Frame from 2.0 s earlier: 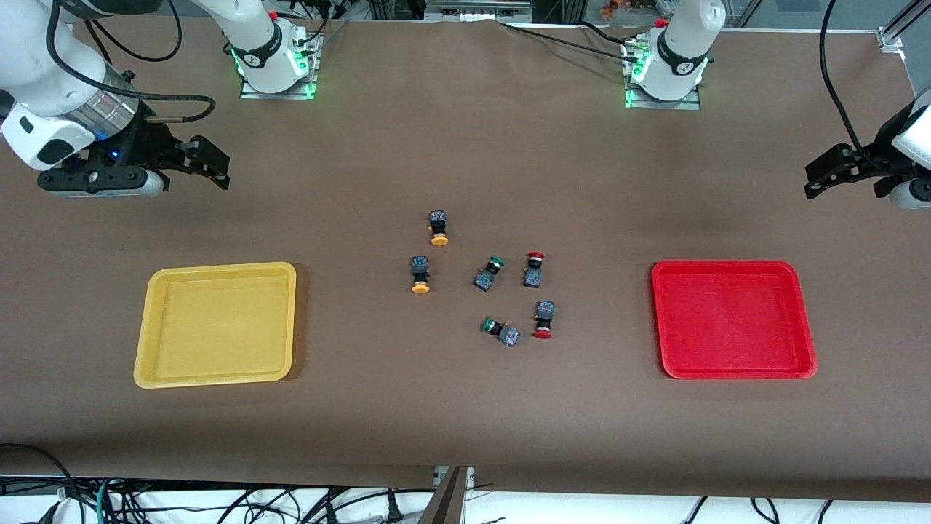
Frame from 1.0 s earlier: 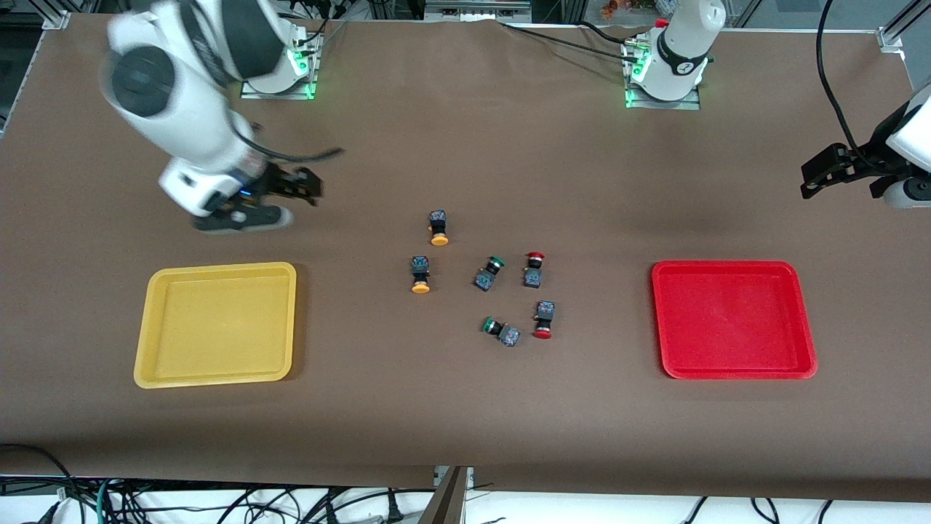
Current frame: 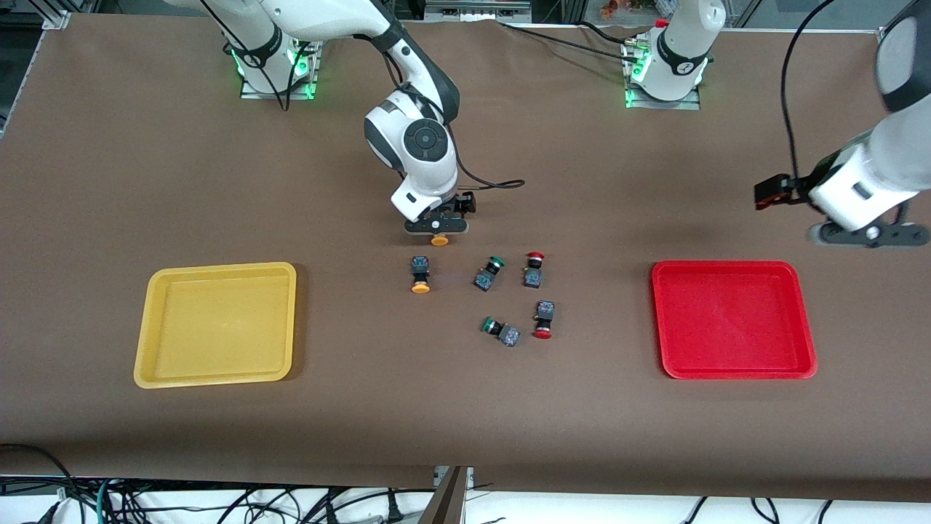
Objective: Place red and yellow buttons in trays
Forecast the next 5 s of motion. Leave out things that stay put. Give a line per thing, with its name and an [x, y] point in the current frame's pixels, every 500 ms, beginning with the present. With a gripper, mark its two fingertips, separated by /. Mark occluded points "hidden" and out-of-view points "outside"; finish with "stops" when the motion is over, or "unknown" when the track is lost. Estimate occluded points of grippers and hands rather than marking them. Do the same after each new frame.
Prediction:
yellow button: [438, 227] [437, 229] [435, 232] [381, 252] hidden [239, 307] stops
red button: [544, 319] [544, 319] [544, 319] [544, 319] [544, 319] hidden hidden [642, 307] hidden hidden [700, 303]
robot's left gripper: [760, 203]/[817, 205] [672, 256]/[719, 262] [584, 289]/[626, 296] [535, 311]/[574, 318] [514, 308]/[551, 317] [523, 315]/[549, 320] [552, 313]/[570, 316] [658, 295]/[678, 299] [706, 297]/[724, 303] [694, 298]/[712, 305] [689, 291]/[727, 305]
robot's right gripper: [423, 215]/[461, 215] [419, 213]/[455, 213] [428, 217]/[444, 217] [376, 232]/[393, 231] [257, 270]/[275, 265] [222, 297]/[242, 291] [246, 303]/[282, 294] [358, 275]/[393, 273] [415, 259]/[447, 259] [405, 261]/[438, 260] [399, 260]/[432, 258]

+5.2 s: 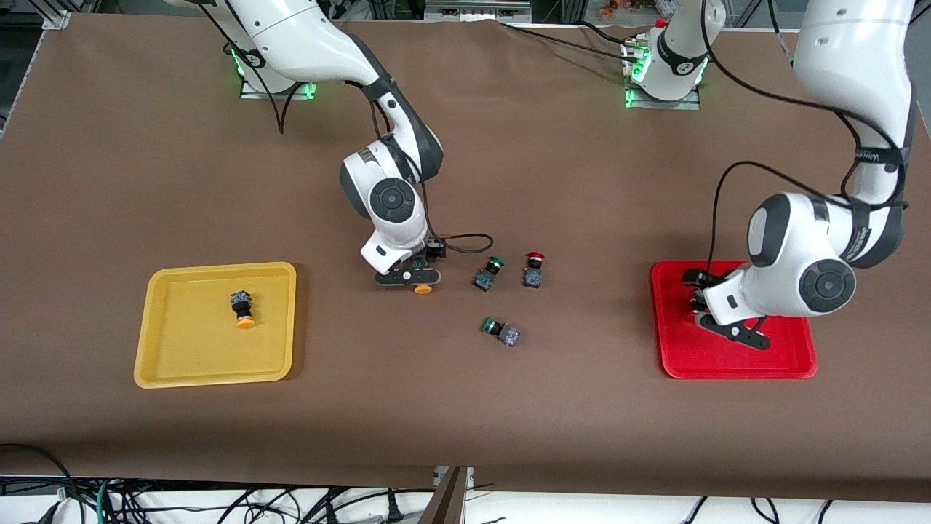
yellow button: [422, 275] [422, 275] [415, 277] [394, 284] hidden hidden [262, 297] stops
red button: [534, 269] [534, 269] [534, 269] [534, 269] hidden hidden hidden [753, 303] [754, 312] stops
robot's left gripper: [687, 283]/[727, 299] [604, 265]/[644, 274] [523, 273]/[561, 277] [515, 272]/[551, 276] [521, 271]/[539, 273] [582, 272]/[600, 272] [708, 280]/[727, 282] [742, 301]/[760, 306] [745, 309]/[764, 316] [754, 299]/[797, 317] [761, 262]/[814, 282]
robot's right gripper: [399, 260]/[432, 259] [403, 262]/[429, 262] [408, 263]/[424, 263] [354, 274]/[371, 272] [251, 287]/[269, 282] [242, 290]/[273, 282] [255, 286]/[299, 280] [233, 246]/[282, 239] [176, 215]/[228, 209] [136, 201]/[191, 197] [139, 199]/[196, 193]

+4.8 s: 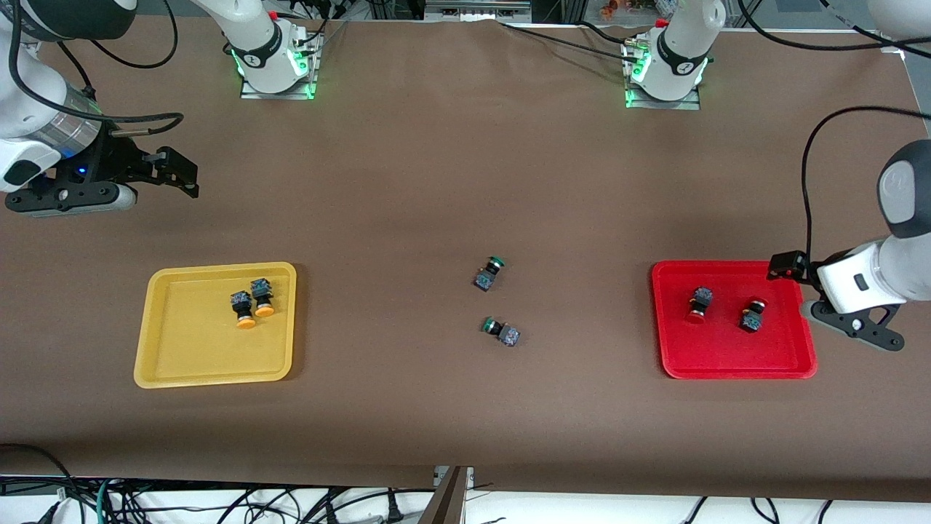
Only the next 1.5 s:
robot's left gripper: [770, 276]/[818, 297] [766, 223]/[826, 236] [794, 181]/[854, 186] [794, 184]/[853, 188]

